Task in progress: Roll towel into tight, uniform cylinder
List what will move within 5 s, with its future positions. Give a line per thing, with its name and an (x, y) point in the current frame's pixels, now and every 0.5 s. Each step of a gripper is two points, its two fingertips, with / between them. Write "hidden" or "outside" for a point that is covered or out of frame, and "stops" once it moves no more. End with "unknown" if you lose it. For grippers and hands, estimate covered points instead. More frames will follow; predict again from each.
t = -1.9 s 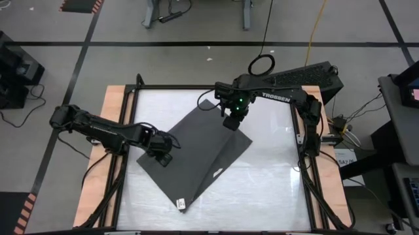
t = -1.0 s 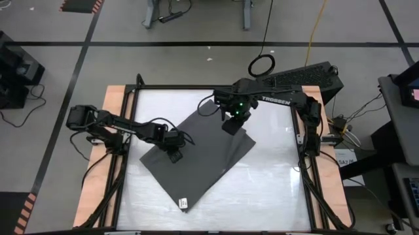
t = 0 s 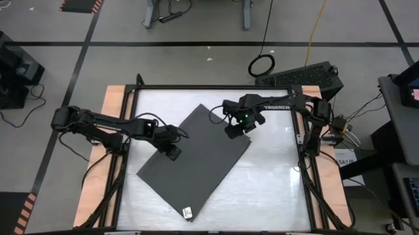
dark grey towel: (194, 161) (195, 161) (197, 161) (199, 161) (199, 161) (200, 159) (201, 157) (204, 152) (207, 146) stops
robot's left gripper: (174, 152)/(177, 154) (174, 149)/(176, 152) (167, 152)/(169, 155) (174, 153)/(177, 155) (177, 173)/(178, 177) (178, 177)/(181, 180) (180, 183)/(182, 185) (206, 180)/(207, 181) (178, 165)/(179, 172) (163, 166)/(157, 177) (164, 170)/(160, 182)
robot's right gripper: (240, 136)/(245, 134) (240, 145)/(243, 143) (241, 140)/(245, 138) (236, 141)/(240, 140) (235, 153)/(237, 150) (233, 148)/(234, 147) (237, 141)/(237, 141) (234, 122)/(234, 122) (232, 125)/(232, 125) (230, 141)/(230, 141) (232, 154)/(232, 154)

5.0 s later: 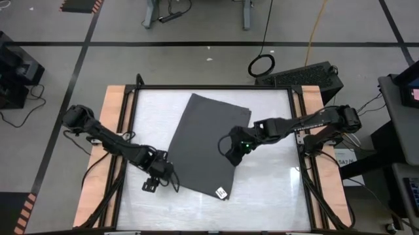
robot's left gripper: (164, 170)/(160, 182) (164, 171)/(162, 180) (164, 173)/(167, 181) (159, 164)/(167, 168) (154, 169)/(163, 173) (156, 170)/(165, 175) (161, 175)/(168, 179) (163, 178)/(163, 178) (160, 182)/(160, 182) (152, 177)/(152, 177) (152, 168)/(153, 168)
robot's right gripper: (232, 154)/(232, 154) (229, 157)/(229, 157) (229, 158)/(229, 158) (235, 159)/(235, 159) (235, 158)/(235, 158) (234, 158)/(234, 158) (233, 157)/(233, 157) (223, 148)/(223, 148) (219, 151)/(219, 151) (216, 117)/(216, 117) (206, 87)/(207, 86)

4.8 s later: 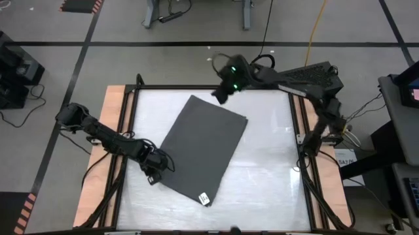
robot's left gripper: (152, 171)/(152, 171) (153, 164)/(153, 164) (157, 159)/(157, 160) (160, 155)/(160, 155) (161, 154)/(162, 155) (162, 154)/(162, 155) (162, 153)/(162, 154) (164, 152)/(164, 153) (163, 153)/(164, 154) (163, 150)/(163, 151) (157, 142)/(158, 142)
robot's right gripper: (211, 95)/(212, 94) (203, 88)/(205, 86) (201, 90)/(203, 88) (206, 97)/(208, 94) (214, 105)/(216, 103) (216, 109)/(218, 106) (210, 103)/(211, 99) (219, 116)/(222, 113) (237, 121)/(238, 120) (242, 127)/(243, 127) (247, 145)/(247, 145)

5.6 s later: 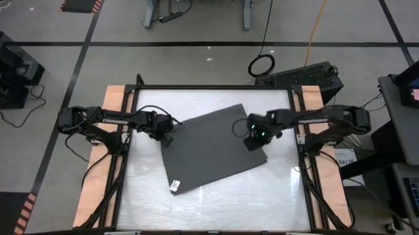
dark grey towel: (211, 147) (211, 147) (211, 147) (211, 148) (211, 148) (211, 148) (213, 151) (216, 147) (220, 142) (220, 135) (216, 137)
robot's left gripper: (160, 135)/(160, 136) (161, 136)/(162, 136) (161, 136)/(162, 137) (161, 137)/(162, 138) (161, 137)/(162, 138) (161, 137)/(162, 138) (161, 140)/(161, 140) (163, 134)/(164, 134) (170, 130)/(170, 130) (164, 125)/(164, 126) (165, 127)/(165, 127)
robot's right gripper: (255, 146)/(256, 146) (243, 109)/(247, 110) (237, 104)/(242, 102) (238, 102)/(241, 100) (238, 107)/(241, 104) (239, 111)/(242, 109) (241, 111)/(241, 111) (244, 104)/(244, 104) (258, 105)/(258, 105) (262, 100)/(262, 100) (258, 109)/(258, 109)

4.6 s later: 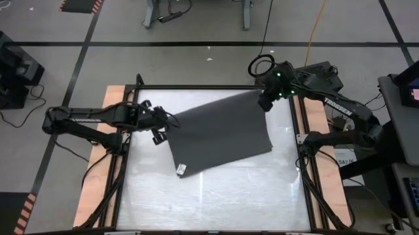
dark grey towel: (219, 134) (215, 138) (216, 142) (216, 142) (215, 142) (214, 142) (213, 142) (213, 142) (213, 142) (215, 144) (215, 146)
robot's left gripper: (164, 121)/(164, 121) (166, 130)/(166, 130) (166, 139)/(166, 140) (170, 144)/(170, 144) (170, 145)/(171, 147) (162, 148)/(165, 155) (168, 156)/(174, 157) (164, 160)/(172, 161) (174, 162)/(174, 162) (177, 164)/(177, 164) (178, 167)/(179, 167)
robot's right gripper: (259, 96)/(259, 96) (259, 113)/(259, 113) (259, 125)/(259, 125) (263, 130)/(263, 129) (264, 134)/(266, 130) (260, 135)/(263, 132) (258, 135)/(261, 132) (255, 136)/(259, 133) (253, 138)/(257, 135) (249, 138)/(252, 134) (236, 134)/(239, 132)

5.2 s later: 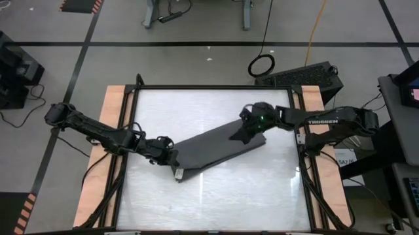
robot's left gripper: (179, 165)/(179, 165) (181, 161)/(181, 161) (182, 160)/(183, 160) (183, 160)/(184, 160) (182, 161)/(182, 161) (182, 161)/(182, 161) (182, 161)/(183, 161) (182, 160)/(183, 161) (185, 161)/(185, 161) (182, 169)/(183, 169) (181, 176)/(183, 176)
robot's right gripper: (229, 139)/(231, 137) (222, 157)/(223, 157) (209, 168)/(209, 168) (209, 167)/(209, 167) (208, 171)/(208, 171) (207, 162)/(207, 162) (204, 166)/(204, 166) (206, 166)/(206, 166) (209, 167)/(209, 167) stops

